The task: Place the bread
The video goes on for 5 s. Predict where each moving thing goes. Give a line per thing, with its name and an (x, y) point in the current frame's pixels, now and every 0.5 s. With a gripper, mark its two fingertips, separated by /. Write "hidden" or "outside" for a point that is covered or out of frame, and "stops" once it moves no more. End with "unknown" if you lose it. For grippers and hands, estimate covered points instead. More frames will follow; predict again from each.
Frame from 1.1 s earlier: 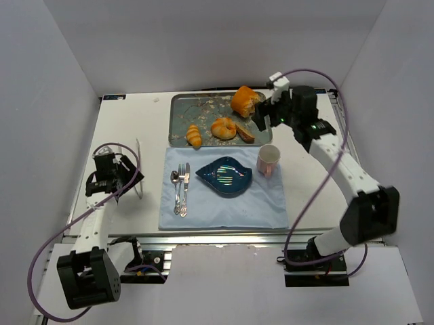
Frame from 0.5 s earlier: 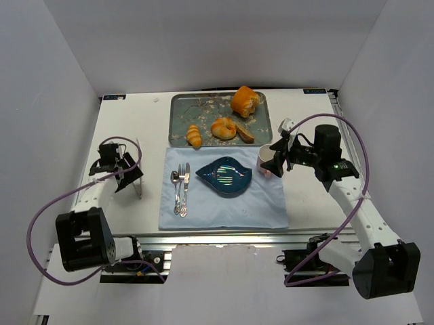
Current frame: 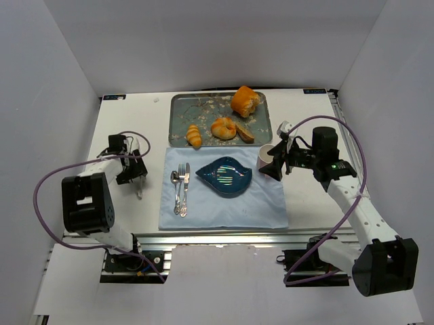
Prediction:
metal tongs: (135, 168) (133, 168) (154, 146) (192, 142) (200, 138) (203, 140) (204, 140) (201, 135) (198, 138) (205, 172) (202, 178)
round bread roll: (224, 128) (224, 128) (224, 128) (224, 128) (224, 128) (224, 128) (224, 126) (226, 120) (226, 124) (238, 160) (234, 165)
robot's left gripper: (129, 181)/(144, 175) (134, 178)/(134, 178) (162, 151)/(164, 150) (189, 150)/(195, 147) (195, 146)/(202, 142) (198, 149)/(205, 144) (203, 147)/(206, 145) (200, 138)/(203, 136) (195, 140)/(198, 138) (204, 184)/(207, 183) (199, 188)/(202, 186)
robot's right gripper: (259, 169)/(267, 153) (259, 168)/(267, 153) (261, 167)/(270, 152) (261, 166)/(270, 151) (262, 167)/(271, 151) (262, 168)/(271, 152) (262, 168)/(272, 152) (264, 170)/(273, 153) (268, 168)/(278, 149) (267, 177)/(276, 159) (267, 177)/(276, 159)

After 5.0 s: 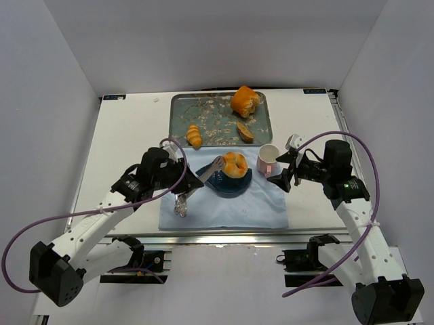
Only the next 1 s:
round bread roll: (234, 165) (231, 169) (228, 172)
robot's left gripper: (200, 185)/(203, 184) (196, 188)/(202, 186) (191, 189)/(198, 187)

